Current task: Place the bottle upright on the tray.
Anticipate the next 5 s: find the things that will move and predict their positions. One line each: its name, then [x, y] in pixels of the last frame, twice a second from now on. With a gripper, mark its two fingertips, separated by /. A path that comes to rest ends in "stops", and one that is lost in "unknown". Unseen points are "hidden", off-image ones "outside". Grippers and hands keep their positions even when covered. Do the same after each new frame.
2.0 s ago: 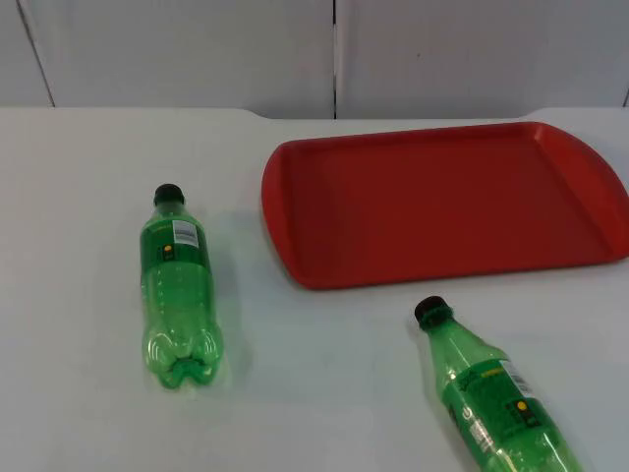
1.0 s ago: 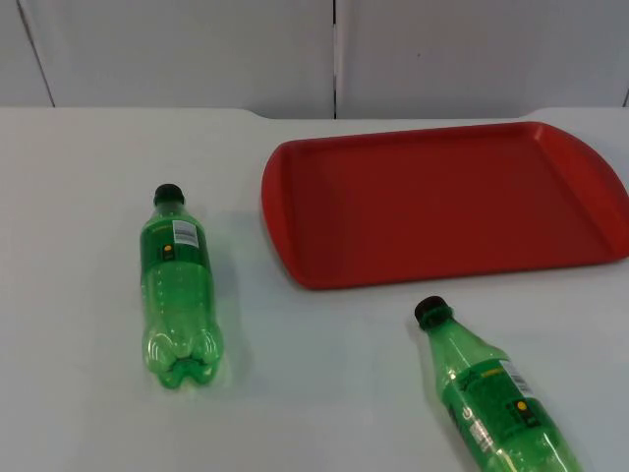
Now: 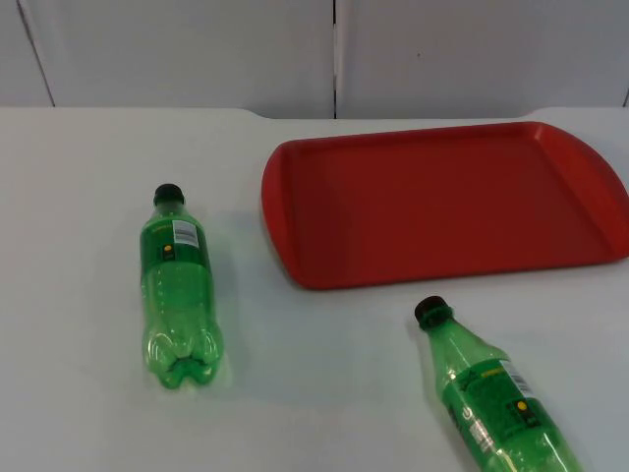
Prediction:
green plastic soda bottle: [179, 292] [179, 292] [179, 292] [179, 292] [179, 292] [179, 292] [179, 292] [179, 292] [179, 292] [169, 294] [165, 239]
robot's left gripper: outside outside outside outside/[78, 85] [79, 142]/[180, 128] [98, 224]/[194, 212] [121, 232]/[209, 217] [136, 266]/[219, 253] [142, 272]/[223, 260] [159, 277]/[203, 270] [159, 278]/[203, 271]

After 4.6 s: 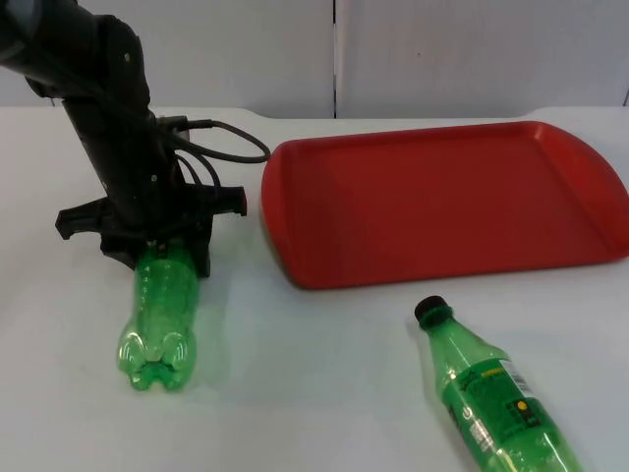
green plastic soda bottle: [166, 294] [164, 225] [155, 145] [114, 20] [128, 15] [129, 23] [175, 25] [219, 37] [263, 49] [301, 70] [337, 93]
robot's left gripper: [159, 277]/[203, 271] [159, 275]/[203, 269] [153, 91]/[200, 82] outside outside outside outside outside outside outside/[357, 10] [346, 46]/[380, 62]

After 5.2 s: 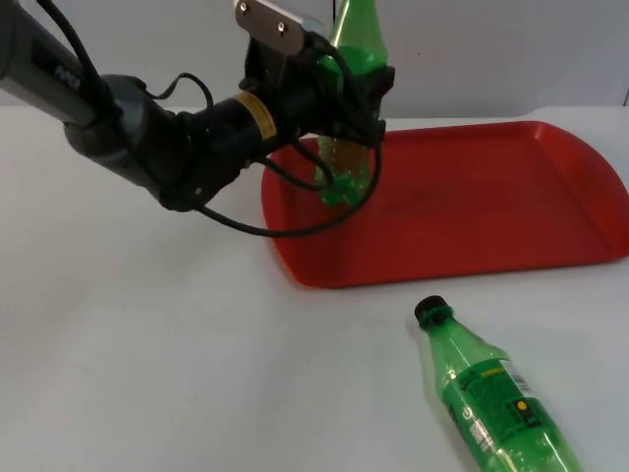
robot's left gripper: [357, 62]/[389, 79] [365, 71]/[396, 88] [356, 67]/[406, 95] [354, 66]/[412, 99] [357, 88]/[407, 127] [311, 98]/[360, 130] [292, 93]/[345, 128] [222, 28]/[294, 50] outside outside outside

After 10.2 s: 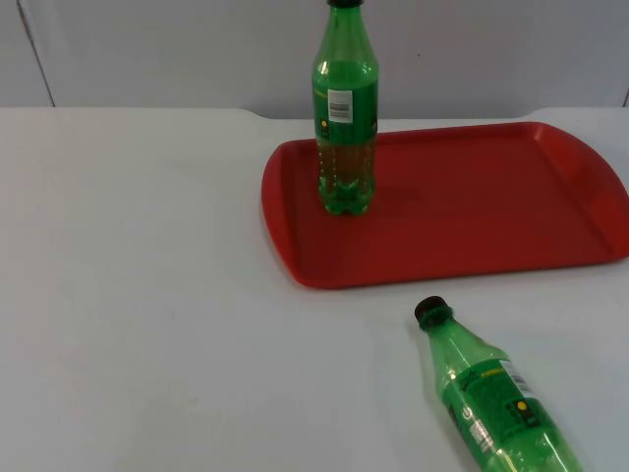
green plastic soda bottle: [497, 409] [497, 409] [497, 409] [497, 409] [497, 409] [497, 409] [497, 409] [497, 409] [497, 409] [498, 409] [504, 398]
robot's right gripper: outside outside outside outside outside outside [521, 379]/outside [475, 401]/[581, 374] [436, 430]/[533, 404] [453, 431]/[502, 417] [455, 430]/[506, 415]

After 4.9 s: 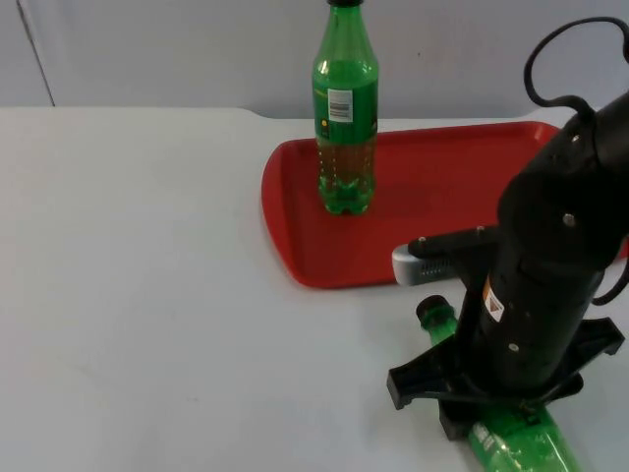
green plastic soda bottle: [500, 409] [520, 353] [551, 187] [590, 97] [617, 24] [593, 19] [581, 31] [564, 34] [534, 69] [514, 100] [510, 101]
robot's right gripper: [455, 430]/[505, 416] [453, 396]/[504, 381] [483, 114]/[537, 93] outside outside outside outside outside [492, 32]/[527, 24] [489, 70]/[523, 63] [481, 72]/[520, 63]

